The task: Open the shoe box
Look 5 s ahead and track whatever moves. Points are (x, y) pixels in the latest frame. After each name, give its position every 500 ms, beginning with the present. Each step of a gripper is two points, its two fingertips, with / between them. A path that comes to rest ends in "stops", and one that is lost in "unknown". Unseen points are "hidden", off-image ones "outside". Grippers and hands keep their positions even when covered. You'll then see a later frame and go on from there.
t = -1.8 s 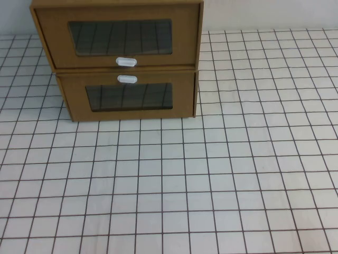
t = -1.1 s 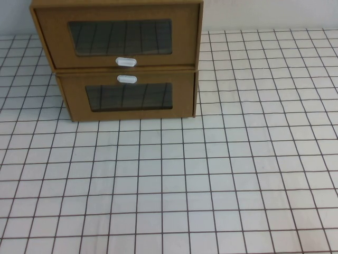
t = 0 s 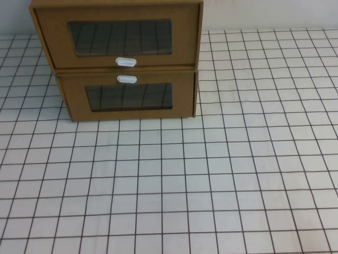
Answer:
left gripper: outside (26, 101)/(27, 110) outside outside outside outside outside outside outside outside (113, 0)/(113, 4)
right gripper: outside outside outside outside outside outside (336, 190)/(335, 200) (258, 135)/(261, 146) (161, 99)/(154, 117) (143, 85)/(136, 103) (131, 70)/(127, 88)

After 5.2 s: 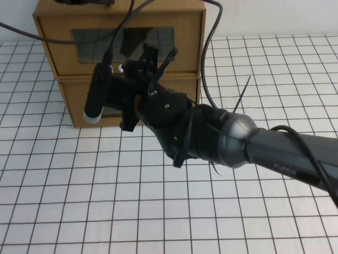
brown cardboard shoe box drawer: (122, 43) (122, 43) (123, 43) (123, 43) (123, 45) (122, 49) (121, 68) (123, 85) (122, 96) (123, 101) (124, 103)
right gripper: (128, 63)/(125, 81) (128, 64)/(125, 80) (128, 63)/(126, 76) (129, 64)/(128, 74) (130, 67)/(129, 75) (129, 73)/(128, 80) (129, 98)/(128, 106) (132, 126)/(131, 136) (131, 153)/(129, 165) (139, 175)/(136, 193) outside

